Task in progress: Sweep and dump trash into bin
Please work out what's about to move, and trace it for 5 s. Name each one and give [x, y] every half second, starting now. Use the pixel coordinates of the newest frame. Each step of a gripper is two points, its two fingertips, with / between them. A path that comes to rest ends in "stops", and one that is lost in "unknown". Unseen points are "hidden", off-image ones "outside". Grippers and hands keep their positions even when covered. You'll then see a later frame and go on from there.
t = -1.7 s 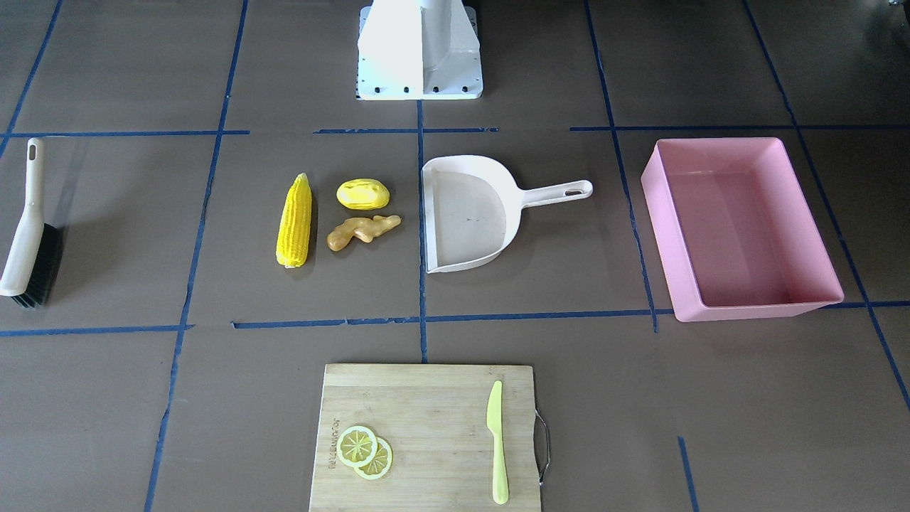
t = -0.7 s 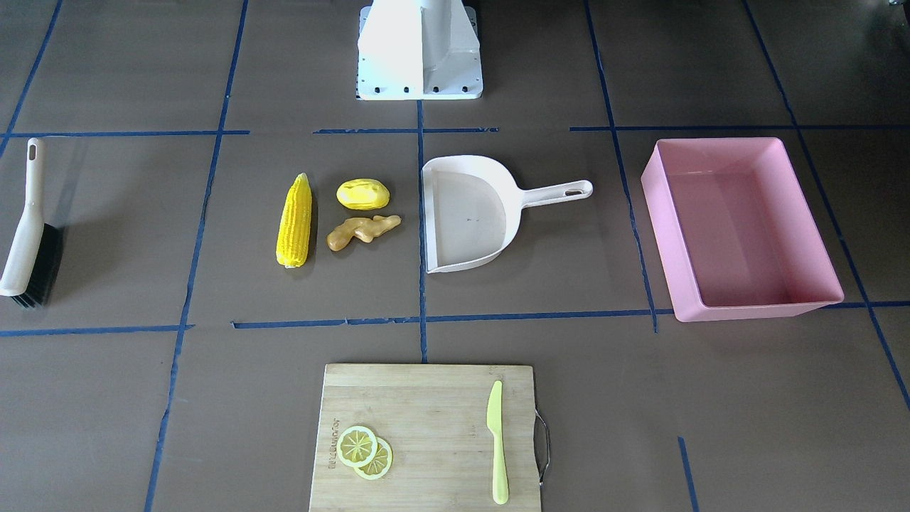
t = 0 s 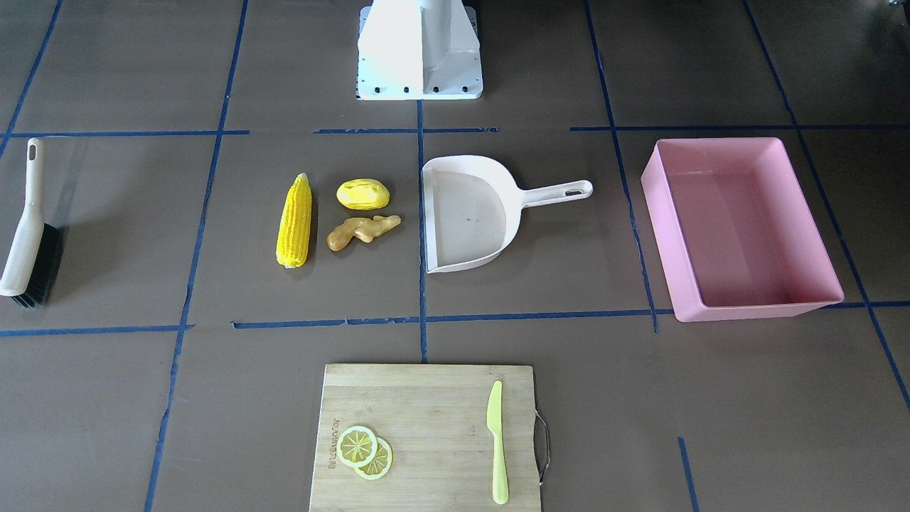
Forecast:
robot's left gripper: outside outside outside outside outside outside outside outside/[909, 187] [817, 215]/[774, 168] [632, 211]/[608, 161] [568, 206]/[552, 160]
robot's right gripper: outside outside [28, 170]/outside [51, 181]/outside [59, 183]/[11, 188] [57, 186]/[28, 190] [50, 188]/[36, 190] stops

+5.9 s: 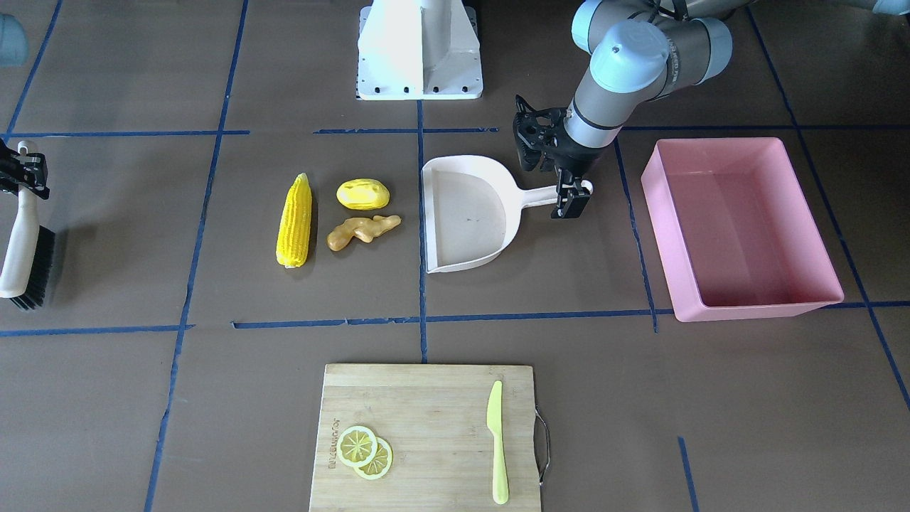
white hand brush with black bristles: [26, 242] [26, 242] [26, 242] [26, 242] [26, 242] [26, 242] [26, 242] [26, 242] [26, 242] [27, 242] [67, 238]
robot's left gripper: [556, 214]/[546, 171] [553, 212]/[546, 171] [550, 213]/[543, 173] [551, 214]/[544, 174] [554, 215]/[547, 175] [560, 212]/[554, 180] [566, 203]/[563, 189] [571, 207]/[568, 193] [561, 211]/[558, 196] stops

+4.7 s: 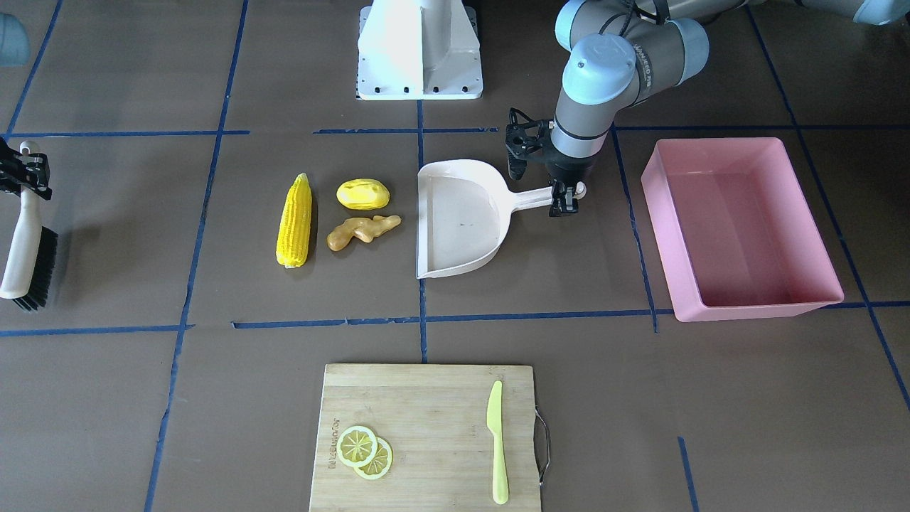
white hand brush with black bristles: [27, 242] [90, 236] [153, 229] [213, 221] [263, 207] [306, 198] [335, 198] [355, 194] [375, 191] [395, 192] [409, 192]
yellow corn cob: [294, 222] [294, 222] [294, 222] [298, 222] [312, 223] [330, 223] [358, 223] [381, 226] [400, 230] [413, 237] [422, 242]
yellow oval toy vegetable: [363, 193] [363, 193] [363, 193] [363, 193] [363, 193] [371, 192] [395, 189] [402, 182] [415, 177] [443, 181] [461, 184]
tan ginger root: [361, 230] [361, 230] [361, 230] [362, 230] [366, 230] [375, 231] [395, 233] [414, 236] [432, 238] [445, 241] [455, 244]
robot's right gripper: [47, 191]/[32, 193] [71, 191]/[56, 193] [159, 192]/[146, 193] [233, 174]/[220, 175] [289, 159]/[277, 159] [325, 151]/[312, 151] [353, 154]/[340, 154] [374, 147]/[361, 147] [395, 144]/[383, 144] [423, 149]/[411, 148] [429, 147]/[416, 147]

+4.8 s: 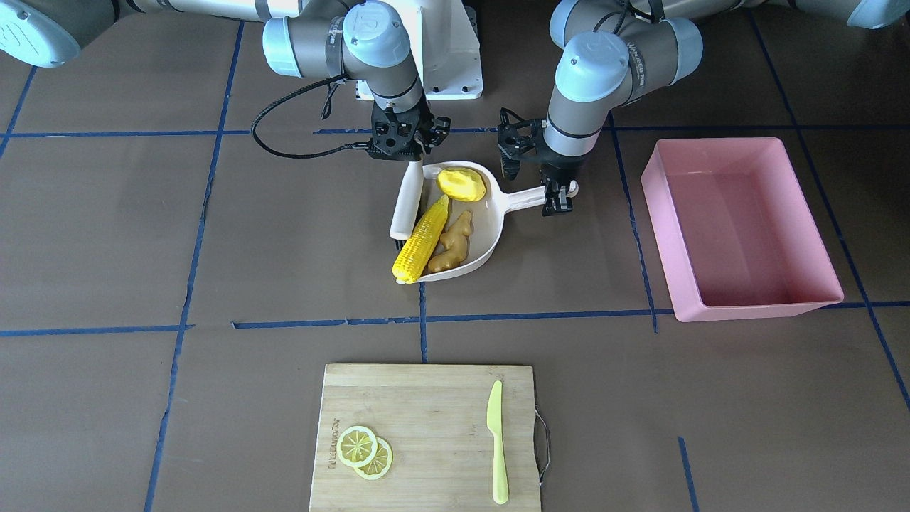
white hand brush with black bristles: [408, 193] [411, 191] [415, 188] [418, 185] [405, 179] [392, 173] [376, 171] [353, 187] [334, 200] [329, 203] [324, 206]
white dustpan: [466, 218] [466, 218] [466, 218] [466, 218] [466, 218] [465, 219] [464, 220] [460, 226] [469, 228] [508, 220] [548, 212]
yellow corn cob: [421, 242] [425, 243] [429, 245] [434, 246] [432, 245] [431, 244] [429, 244] [427, 249] [437, 252] [479, 247] [520, 241]
yellow oval toy vegetable: [461, 183] [461, 185] [461, 186] [461, 188] [461, 188] [462, 188] [461, 189] [458, 194] [466, 195] [505, 186] [545, 176]
tan ginger root: [454, 243] [458, 245] [463, 246] [468, 247] [468, 247] [469, 247] [469, 248] [468, 253] [479, 255] [520, 251] [560, 247]
robot's left gripper: [549, 212]/[546, 198] [549, 212]/[546, 198] [548, 212]/[546, 198] [548, 212]/[546, 198] [549, 213]/[546, 198] [549, 213]/[547, 198] [549, 212]/[546, 198] [545, 217]/[541, 203] [543, 220]/[540, 205] [552, 214]/[548, 199] [604, 213]/[599, 196]
robot's right gripper: [428, 149]/[416, 148] [428, 144]/[415, 143] [429, 145]/[417, 145] [430, 144]/[417, 145] [424, 132]/[411, 133] [416, 121]/[403, 122] [380, 126]/[367, 127] [346, 146]/[333, 149] [332, 154]/[319, 156] [322, 161]/[308, 163] [321, 162]/[308, 164]

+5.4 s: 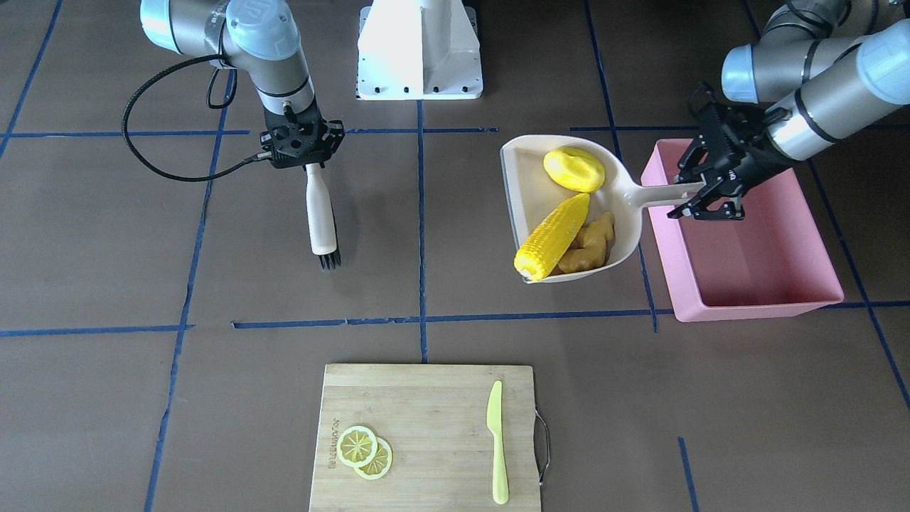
white dustpan: [577, 206] [676, 213] [775, 219] [803, 223] [814, 226] [825, 230] [831, 232] [835, 233] [839, 235] [865, 211] [863, 207]
yellow corn cob: [552, 238] [656, 243] [761, 249] [788, 252] [796, 254] [804, 256] [807, 256] [808, 255] [809, 254] [736, 197] [720, 195]
yellow oval toy vegetable: [574, 169] [667, 176] [760, 182] [788, 187] [799, 192] [811, 197] [816, 197] [820, 197] [823, 196] [834, 173] [808, 174]
tan ginger root: [590, 245] [691, 250] [793, 256] [821, 259] [830, 260] [840, 261] [848, 262] [856, 263] [864, 263] [859, 237] [814, 236]
robot's left gripper: [667, 215]/[662, 198] [771, 227]/[765, 209] [861, 232]/[853, 215] [893, 226]/[884, 209] outside/[901, 214] outside outside outside outside outside outside

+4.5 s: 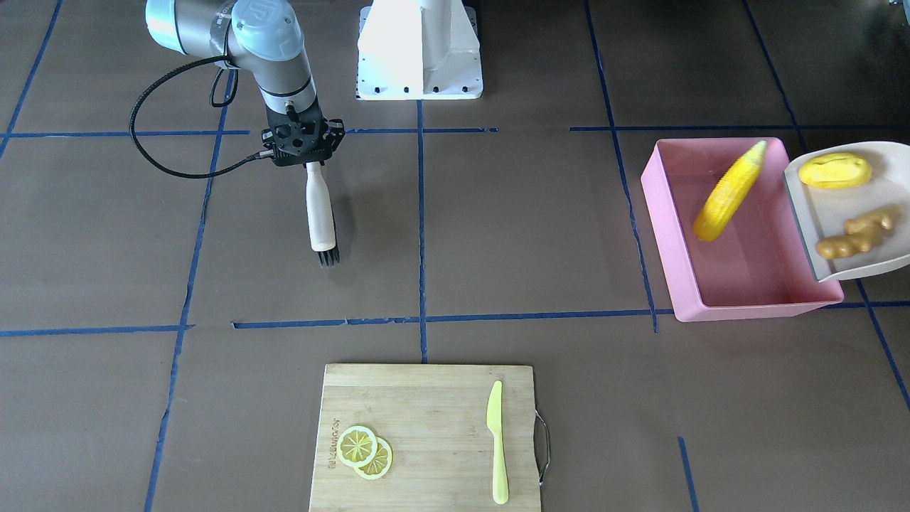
white dustpan: [867, 209] [863, 206] [858, 203] [853, 201] [842, 221] [806, 233] [716, 228] [619, 220] [532, 211] [494, 212] [483, 219]
yellow corn cob: [729, 192] [719, 195] [709, 199] [698, 202] stops
yellow oval toy vegetable: [835, 171] [805, 175] [775, 179] [745, 183] stops
tan ginger root: [859, 235] [809, 236] [759, 237] [710, 237] [708, 238] [708, 238] hidden hidden [708, 238] stops
robot's left gripper: outside outside outside outside outside outside [846, 202]/[829, 185] [700, 205]/[692, 188] [619, 209]/[615, 193] [578, 214]/[577, 199] [564, 220]/[562, 206]

